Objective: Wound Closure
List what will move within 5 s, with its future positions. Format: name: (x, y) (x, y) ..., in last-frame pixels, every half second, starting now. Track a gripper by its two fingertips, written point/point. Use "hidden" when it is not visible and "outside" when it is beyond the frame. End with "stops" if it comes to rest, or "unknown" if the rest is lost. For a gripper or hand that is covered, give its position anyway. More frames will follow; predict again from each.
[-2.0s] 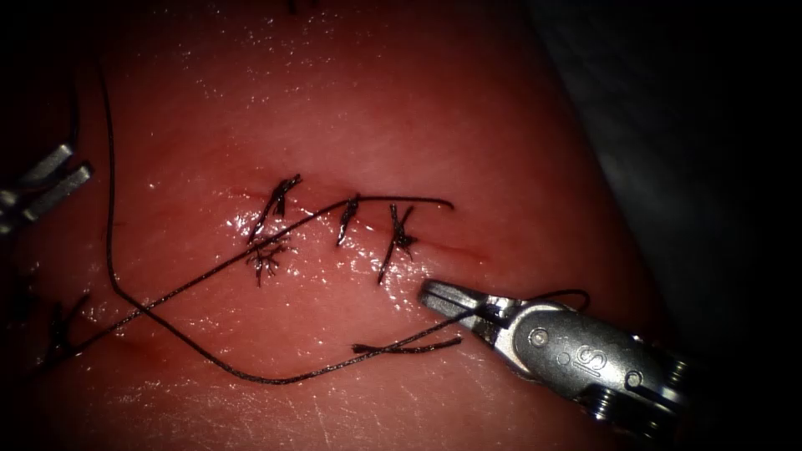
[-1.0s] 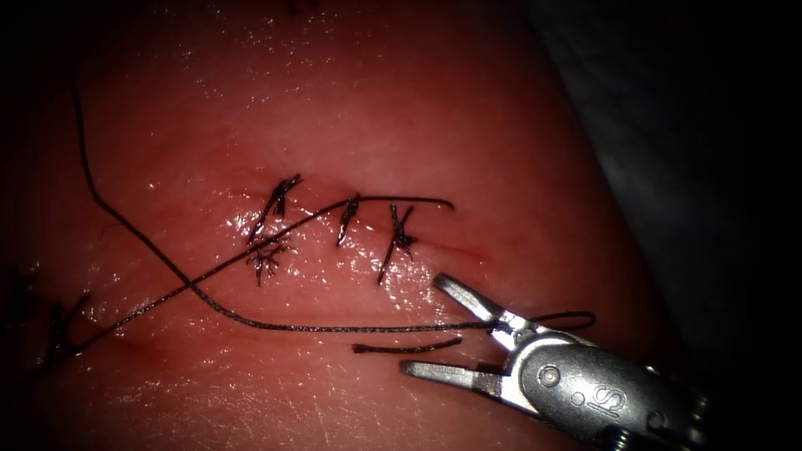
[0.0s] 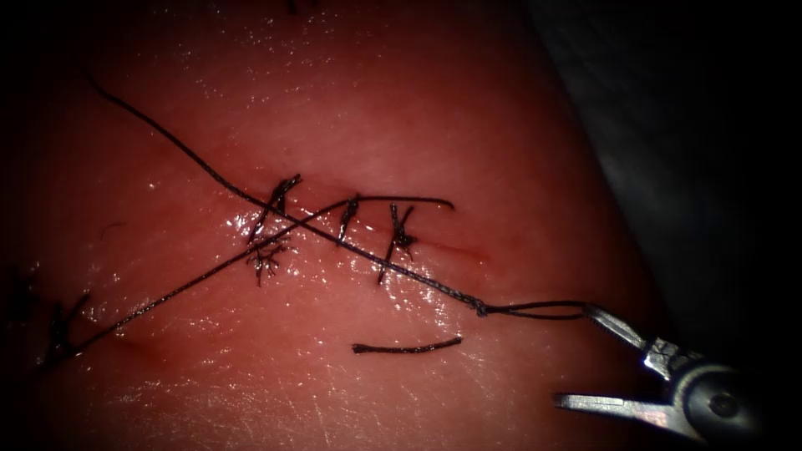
black suture thread: (277, 231) (265, 221) (255, 218) (247, 217) (247, 217) (246, 212) (238, 241) (220, 286) (213, 293) (220, 294) (223, 299)
right gripper: (584, 308)/(556, 401) (584, 306)/(553, 387) (520, 289)/(491, 362) (462, 254)/(436, 327) (452, 255)/(430, 312) (430, 266)/(421, 288) (402, 322)/(398, 335) (372, 392)/(368, 405) outside outside outside

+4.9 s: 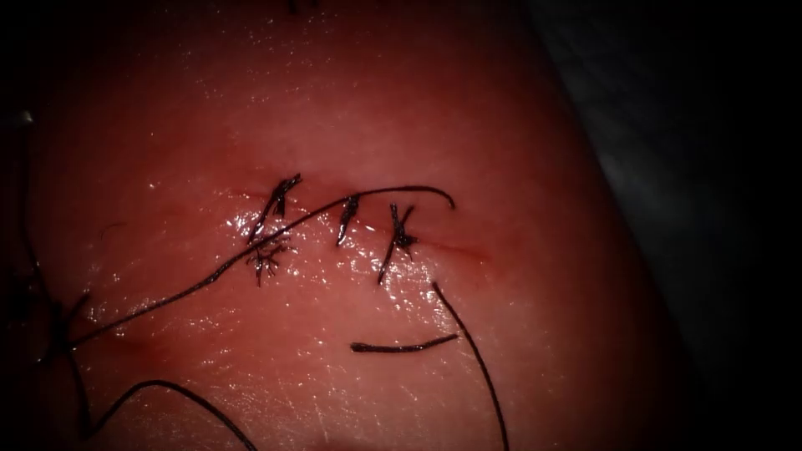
black suture thread: (222, 301) (228, 292) (228, 292) (230, 292) (233, 293) (236, 295) (260, 298) (314, 304) (368, 310) (397, 322) (390, 339)
curved suture needle: hidden hidden hidden (80, 69) (99, 83) (122, 100) (135, 110) stops
left gripper: (18, 95)/(30, 119) outside (35, 108)/(48, 132) (61, 136)/(73, 160) (86, 159)/(96, 183) (110, 181)/(119, 206) (124, 194)/(133, 219) stops
right gripper: outside outside (603, 292)/(588, 386) (521, 253)/(505, 334) (477, 256)/(465, 312) (442, 269)/(436, 298) (421, 277)/(419, 289) outside outside outside outside

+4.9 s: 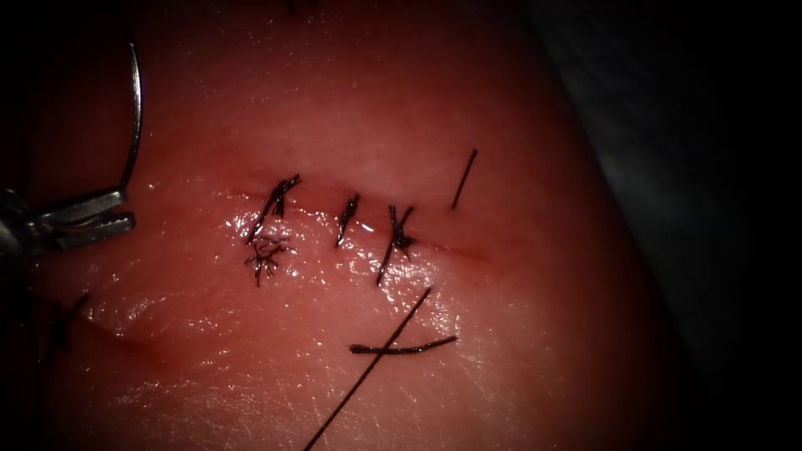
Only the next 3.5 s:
black suture thread: (390, 338) (390, 341) (415, 338) stops
curved suture needle: (135, 110) (135, 110) (135, 110) (139, 114) (142, 117) (153, 128) (170, 138) (190, 160)
left gripper: (124, 195)/(133, 220) (125, 195)/(134, 220) (123, 197)/(132, 222) (126, 200)/(135, 225) (130, 204)/(138, 229) (140, 215)/(149, 241) (157, 241)/(164, 267) (174, 272)/(183, 299)
right gripper: outside outside outside outside (531, 441)/(508, 449) (578, 328)/(519, 406) (564, 243)/(509, 294) (555, 202)/(504, 246)

